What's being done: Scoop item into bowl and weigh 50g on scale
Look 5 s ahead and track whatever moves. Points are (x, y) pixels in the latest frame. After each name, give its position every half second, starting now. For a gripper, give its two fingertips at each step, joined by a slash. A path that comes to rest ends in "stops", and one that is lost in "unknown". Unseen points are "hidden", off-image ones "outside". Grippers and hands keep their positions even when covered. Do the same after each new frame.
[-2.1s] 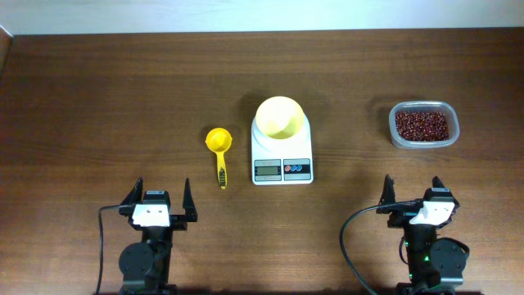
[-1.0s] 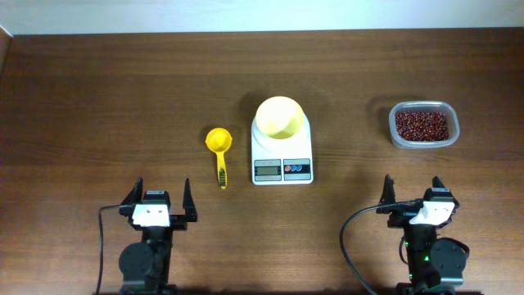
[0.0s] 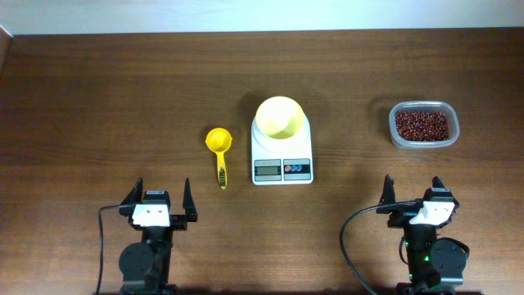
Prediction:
robot's left gripper: (145, 181)/(188, 181) (145, 181)/(188, 181) (145, 182)/(187, 181) (137, 147)/(180, 143) (146, 107)/(187, 105) (159, 127)/(198, 126) (188, 140)/(223, 137) (190, 140)/(224, 137) (188, 139)/(222, 137) (188, 137)/(222, 134) (190, 146)/(223, 143)

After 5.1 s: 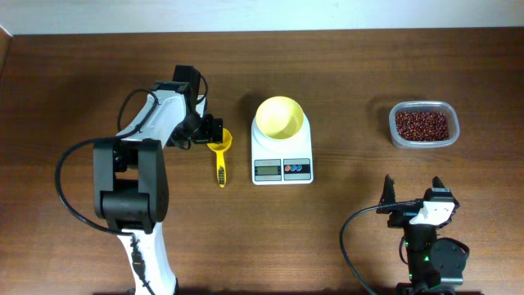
yellow measuring scoop: (219, 151) (220, 150) (220, 147) (219, 146) (214, 136) (219, 132) (224, 121) (227, 115) (230, 111) (232, 108) (232, 104)
robot's left gripper: (190, 146)/(223, 143) (194, 146)/(220, 143) (201, 144)/(212, 143) (207, 144)/(207, 143) (201, 133)/(201, 133) (202, 128)/(202, 128) (204, 127)/(204, 127) (208, 122)/(208, 122) (212, 117)/(212, 117) (213, 115)/(213, 115) (213, 113)/(213, 113)
robot's right gripper: (389, 176)/(433, 178) (389, 176)/(433, 178) (389, 176)/(433, 178) (389, 176)/(433, 178) (389, 176)/(433, 178) (389, 176)/(433, 178) (389, 176)/(433, 178) (389, 176)/(433, 178) (379, 176)/(420, 175) (387, 165)/(429, 168) (343, 130)/(367, 132)

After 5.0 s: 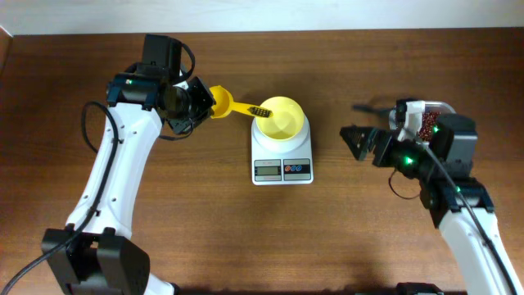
yellow measuring scoop: (232, 104) (244, 103) (260, 102) (281, 111) (299, 120) (311, 125) (311, 124) (313, 123) (315, 123) stops
robot's left gripper: (213, 113)/(213, 113) (220, 113)/(220, 113) (239, 107)/(239, 107) (261, 116)/(261, 116) (283, 127)/(284, 127) (290, 128)/(290, 128) (291, 127)/(291, 127) (290, 130)/(290, 130) (291, 132)/(291, 132) (290, 133)/(291, 132) (278, 148)/(304, 114)
robot's right gripper: (343, 130)/(367, 132) (335, 121)/(345, 133) (313, 128)/(323, 134) (311, 137)/(319, 136) (311, 138)/(319, 136) (312, 140)/(316, 139) (312, 140)/(316, 139) (316, 126)/(321, 126) (319, 122)/(322, 122) stops

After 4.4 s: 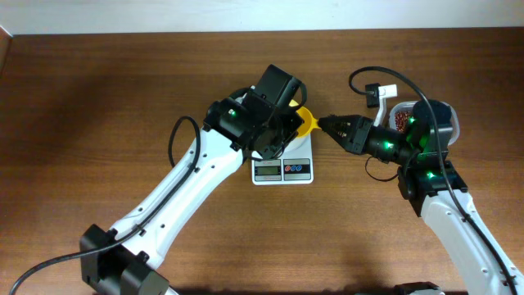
yellow measuring scoop: (316, 123) (319, 124) (321, 125) (336, 131) (369, 137) (377, 143) (378, 148) (379, 146) (379, 144) (379, 141) (379, 139)
robot's left gripper: (291, 133)/(291, 133) (278, 148)/(304, 114) (265, 141)/(295, 109) (233, 134)/(267, 108) (232, 133)/(267, 109) (232, 133)/(267, 109) (232, 133)/(267, 109) (232, 133)/(267, 109) (232, 133)/(267, 109) (241, 127)/(258, 115) (250, 121)/(250, 121)
robot's right gripper: (321, 122)/(321, 122) (320, 123)/(320, 123) (327, 125)/(327, 125) (338, 131)/(338, 131) (373, 130)/(373, 130) (375, 142)/(375, 142) (376, 142)/(376, 142) (377, 140)/(377, 140) (377, 139)/(377, 139) (377, 135)/(377, 135) (377, 133)/(377, 133)

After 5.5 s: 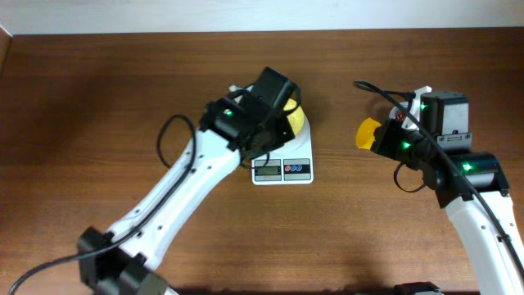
robot's left gripper: (276, 137)/(276, 137) (289, 149)/(289, 149) (293, 160)/(293, 160) (291, 160)/(291, 160) (296, 169)/(296, 169) (288, 175)/(288, 175) (292, 176)/(292, 176) (291, 160)/(291, 160) (292, 159)/(292, 159) (292, 165)/(292, 165) (295, 165)/(295, 165)

